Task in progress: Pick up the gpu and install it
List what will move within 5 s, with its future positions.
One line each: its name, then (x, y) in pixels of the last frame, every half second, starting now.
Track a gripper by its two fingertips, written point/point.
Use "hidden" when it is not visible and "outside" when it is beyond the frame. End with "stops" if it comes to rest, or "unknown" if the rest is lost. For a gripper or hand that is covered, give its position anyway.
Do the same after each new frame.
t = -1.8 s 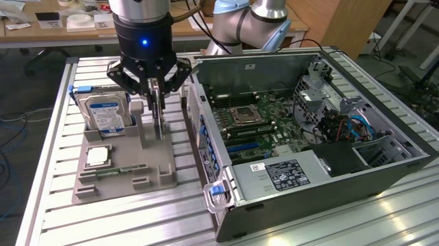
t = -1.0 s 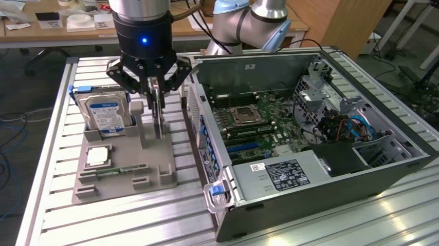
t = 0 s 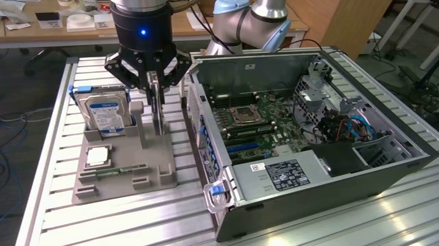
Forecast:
graphics card: (156, 104) (155, 102) (155, 100) (155, 98) (155, 98) (155, 97) (155, 97) (155, 95) (154, 93) stops
gripper: (161, 101)/(151, 102) (160, 99)/(151, 100) (160, 97)/(151, 98) (160, 96)/(151, 97) (160, 95)/(150, 96) (160, 95)/(150, 96) (160, 94)/(150, 95) (160, 93)/(150, 93) (159, 90)/(150, 91) stops

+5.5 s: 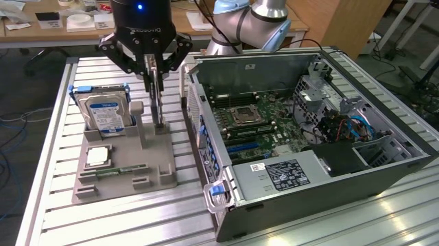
graphics card: (154, 90) (154, 88) (153, 85) (153, 82) (153, 79) (152, 76) (153, 75) (153, 74) (153, 74) (154, 73) (159, 73)
gripper: (159, 88)/(149, 89) (159, 86)/(149, 87) (159, 83)/(149, 84) (158, 80)/(148, 81) (158, 78)/(148, 78) (158, 76)/(148, 76) (158, 74)/(147, 75) (158, 74)/(147, 74) (158, 74)/(147, 74) (159, 74)/(149, 74) (161, 73)/(151, 74)

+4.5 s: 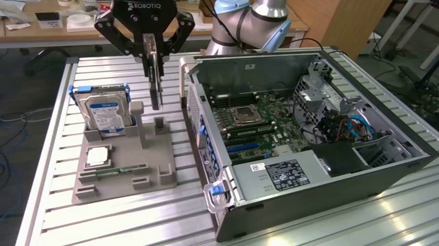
graphics card: (154, 73) (159, 73) (165, 73) (172, 72) (177, 72) (180, 72) (182, 71) (184, 71) (186, 71) (189, 71) (193, 71)
gripper: (159, 74)/(149, 74) (161, 73)/(151, 74) (164, 73)/(154, 74) (178, 72)/(168, 72) (181, 72)/(171, 72) (183, 72)/(173, 72) (184, 71)/(174, 72) (186, 71)/(176, 72) (188, 71)/(178, 72) (191, 71)/(181, 71) (195, 70)/(186, 71)

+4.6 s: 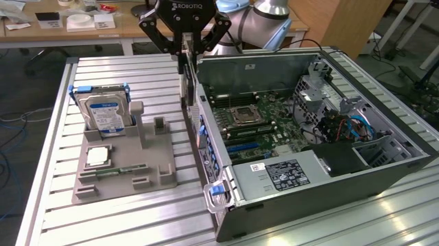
graphics card: (189, 71) (194, 71) (198, 70) (202, 70) (206, 70) (209, 70) (212, 70) (215, 70) (219, 70) (222, 70) (225, 70)
gripper: (192, 71)/(182, 71) (196, 70)/(187, 71) (200, 70)/(190, 70) (203, 70)/(194, 70) (206, 69)/(197, 70) (209, 69)/(200, 70) (212, 69)/(202, 69) (215, 69)/(206, 69) (218, 68)/(209, 69) (222, 68)/(213, 69) (225, 68)/(216, 68)

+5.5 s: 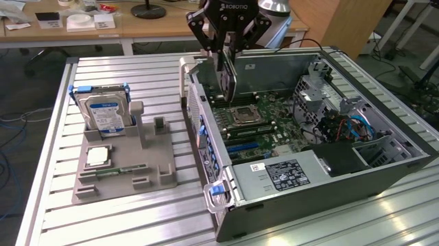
graphics card: (228, 70) (231, 69) (233, 69) (235, 69) (237, 69) (239, 69) (240, 69) stops
gripper: (228, 68)/(219, 68) (230, 67)/(221, 68) (232, 67)/(223, 68) (234, 67)/(225, 67) (236, 67)/(227, 67) (237, 67)/(228, 67) (238, 67)/(230, 67) stops

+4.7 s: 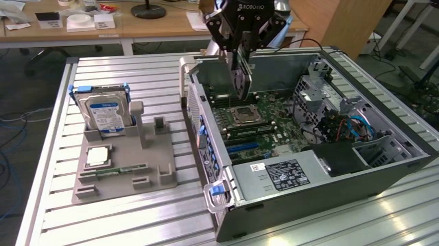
graphics card: (243, 68) (244, 68) (245, 68) (246, 68) (250, 68) (253, 68) (256, 68) (258, 67) (261, 67) (263, 67) (266, 67)
gripper: (241, 66)/(232, 67) (241, 66)/(233, 67) (242, 66)/(233, 67) (243, 66)/(235, 67) (247, 66)/(239, 66) (251, 66)/(242, 66) (254, 65)/(245, 66) (256, 65)/(248, 66) (258, 65)/(249, 65) (260, 65)/(251, 65) (262, 65)/(254, 65)

